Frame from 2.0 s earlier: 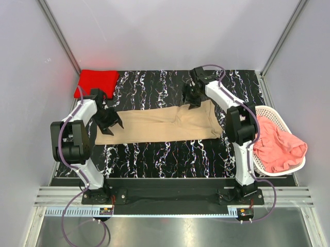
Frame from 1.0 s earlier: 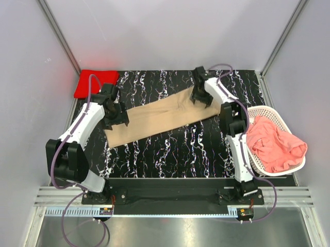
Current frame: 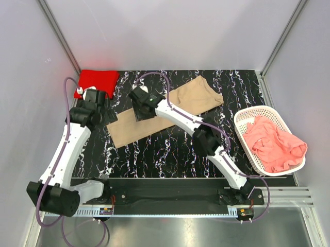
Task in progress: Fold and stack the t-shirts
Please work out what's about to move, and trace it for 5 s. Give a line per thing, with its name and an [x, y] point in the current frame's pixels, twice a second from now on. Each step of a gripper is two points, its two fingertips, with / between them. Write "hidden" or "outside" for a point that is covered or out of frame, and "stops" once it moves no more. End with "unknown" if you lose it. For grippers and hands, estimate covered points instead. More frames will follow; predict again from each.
tan t-shirt: [165, 112] [166, 112] [179, 132] [179, 132] [175, 130] [170, 127] stops
robot's left gripper: [97, 125]/[112, 119] [97, 131]/[113, 125] [109, 136]/[124, 131] [116, 136]/[131, 132] [114, 139]/[130, 136] [120, 141]/[135, 137] [126, 151]/[139, 148] [128, 163]/[140, 159] [129, 170]/[140, 167] [131, 171]/[139, 168] [134, 171]/[138, 170]
robot's right gripper: [139, 120]/[146, 118] [148, 135]/[155, 132] [183, 159]/[195, 156] [189, 104]/[202, 107] [179, 99]/[192, 99] [161, 90]/[175, 90] [168, 144]/[182, 142] [167, 166]/[177, 167] [168, 176]/[177, 176] stops

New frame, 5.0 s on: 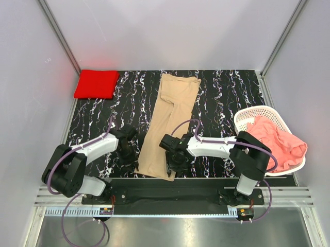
tan t-shirt: [169, 127] [171, 130] [171, 130] [173, 120] [175, 112] stops
robot's left gripper: [133, 171]/[138, 170] [138, 171]/[138, 171] [140, 173]/[140, 173] [144, 151]/[144, 151] [157, 117]/[157, 117] [158, 112]/[158, 112] [155, 108]/[161, 105] [146, 123]/[157, 119] [147, 135]/[158, 133] [149, 138]/[158, 135] [151, 140]/[159, 137]
robot's right gripper: [169, 176]/[177, 176] [180, 181]/[180, 181] [182, 181]/[182, 181] [186, 157]/[186, 157] [193, 124]/[193, 124] [193, 119]/[193, 119] [192, 111]/[196, 113] [193, 116]/[203, 120] [189, 144]/[198, 149] [187, 140]/[194, 144] [188, 139]/[194, 143]

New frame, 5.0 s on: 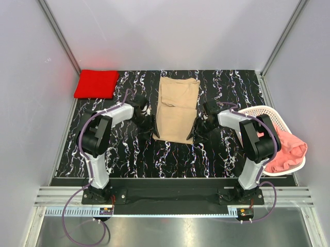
tan t-shirt: [176, 110] [176, 110] [174, 125] [174, 125] [175, 119] [175, 115] [175, 113] [175, 113] [179, 110] stops
robot's left gripper: [151, 140]/[159, 137] [156, 140]/[156, 140] [152, 156]/[152, 156] [152, 149]/[152, 149] [158, 108]/[158, 108] [155, 103]/[156, 102] [146, 92]/[153, 88] [161, 108]/[166, 105] [159, 112]/[164, 109] [163, 96]/[168, 92] [163, 98]/[167, 93]
robot's right gripper: [188, 139]/[194, 143] [190, 139]/[191, 140] [189, 156]/[189, 156] [189, 148]/[189, 148] [192, 110]/[192, 110] [188, 101]/[188, 101] [190, 87]/[197, 91] [181, 97]/[183, 98] [187, 96]/[188, 97] [189, 95]/[192, 98] [191, 100]/[192, 101]

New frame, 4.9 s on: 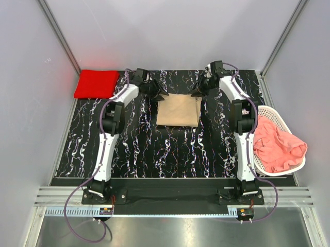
tan t-shirt: [178, 110] [182, 110] [182, 110] [182, 110] [182, 110] [185, 117] stops
robot's left gripper: [164, 99]/[168, 94] [160, 98]/[165, 93] [138, 116]/[146, 112] [127, 131]/[135, 126] [125, 133]/[134, 128] [126, 132]/[135, 127] [145, 130]/[154, 123] [157, 118]/[166, 110] [162, 116]/[170, 108] [164, 113]/[172, 105] [164, 112]/[171, 106]
robot's right gripper: [189, 94]/[191, 96] [197, 105]/[199, 106] [177, 102]/[190, 102] [160, 115]/[172, 111] [157, 116]/[168, 115] [170, 132]/[181, 129] [172, 112]/[187, 111] [193, 120]/[208, 121] [196, 120]/[210, 121] [198, 121]/[213, 123] [198, 124]/[212, 125]

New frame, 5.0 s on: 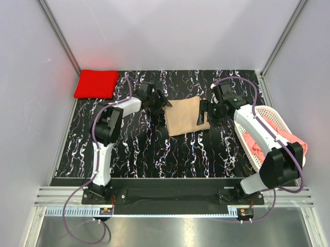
tan t-shirt: [186, 116] [186, 116] [186, 116] [186, 116] [186, 116] [186, 116] [186, 116] [184, 116] [164, 113] [133, 102] [113, 89]
robot's left gripper: [164, 112]/[171, 106] [152, 117]/[163, 111] [131, 134]/[141, 125] [129, 144]/[139, 135] [135, 140]/[143, 129] [158, 122]/[165, 110] [169, 114]/[174, 100] [171, 108]/[172, 107] [155, 104]/[156, 104] [120, 85]/[121, 85] [109, 68]/[109, 68]
robot's right gripper: [198, 124]/[212, 126] [181, 133]/[196, 132] [184, 149]/[189, 134] [172, 136]/[172, 124] [170, 129]/[170, 129] [175, 118]/[175, 117] [175, 117]/[175, 117] [175, 122]/[180, 112] [186, 126]/[201, 115] [190, 135]/[204, 124] [190, 137]/[204, 126]

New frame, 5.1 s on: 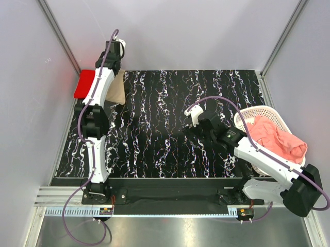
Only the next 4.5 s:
tan t-shirt: [110, 85] [108, 82] [106, 81] [104, 79] [103, 80] [100, 83] [97, 83] [95, 84] stops
robot's left gripper: [107, 67]/[107, 67] [105, 64]/[105, 65] [102, 63]/[103, 63] [99, 61]/[99, 61] [95, 65]/[96, 65] [91, 70]/[92, 71] [91, 69]/[91, 69] [86, 69]/[90, 70] [85, 54]/[100, 56] [133, 82]/[150, 83]
robot's right gripper: [190, 137]/[204, 126] [190, 139]/[204, 127] [190, 139]/[204, 127] [191, 140]/[204, 129] [191, 142]/[203, 131] [188, 141]/[200, 131] [186, 143]/[199, 133] [186, 143]/[199, 133] [186, 142]/[199, 132] [189, 139]/[204, 132]

